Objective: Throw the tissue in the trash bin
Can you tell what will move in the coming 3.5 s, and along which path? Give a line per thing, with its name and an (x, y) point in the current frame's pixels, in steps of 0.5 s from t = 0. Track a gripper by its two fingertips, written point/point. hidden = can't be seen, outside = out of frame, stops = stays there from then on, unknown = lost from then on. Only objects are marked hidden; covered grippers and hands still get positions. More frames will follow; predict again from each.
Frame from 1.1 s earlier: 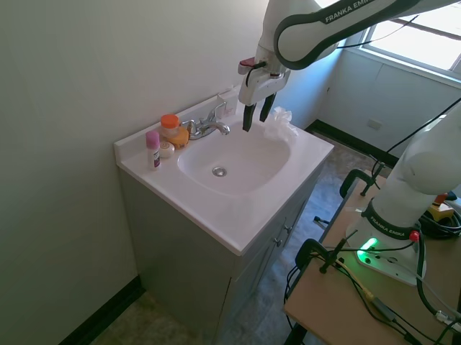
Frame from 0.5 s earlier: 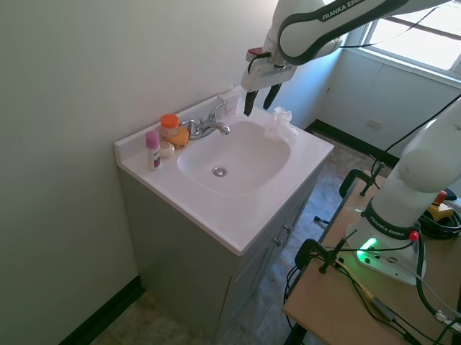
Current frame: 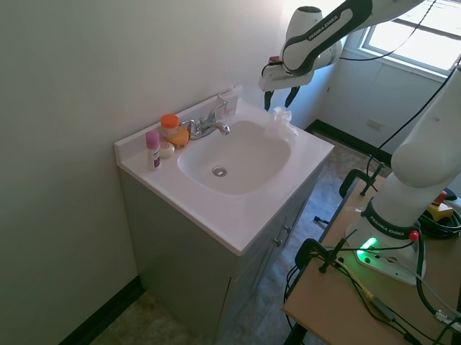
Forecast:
crumpled white tissue: (280, 125) (280, 126) (280, 126) (279, 126) (279, 125) (282, 123) (285, 121) (287, 119)
gripper: (287, 107)/(269, 110) (285, 115)/(267, 117) (284, 118)/(269, 120) (280, 117)/(272, 119) (276, 107)/(274, 108) (293, 88)/(293, 88) (288, 105)/(288, 105) (290, 105)/(285, 104)

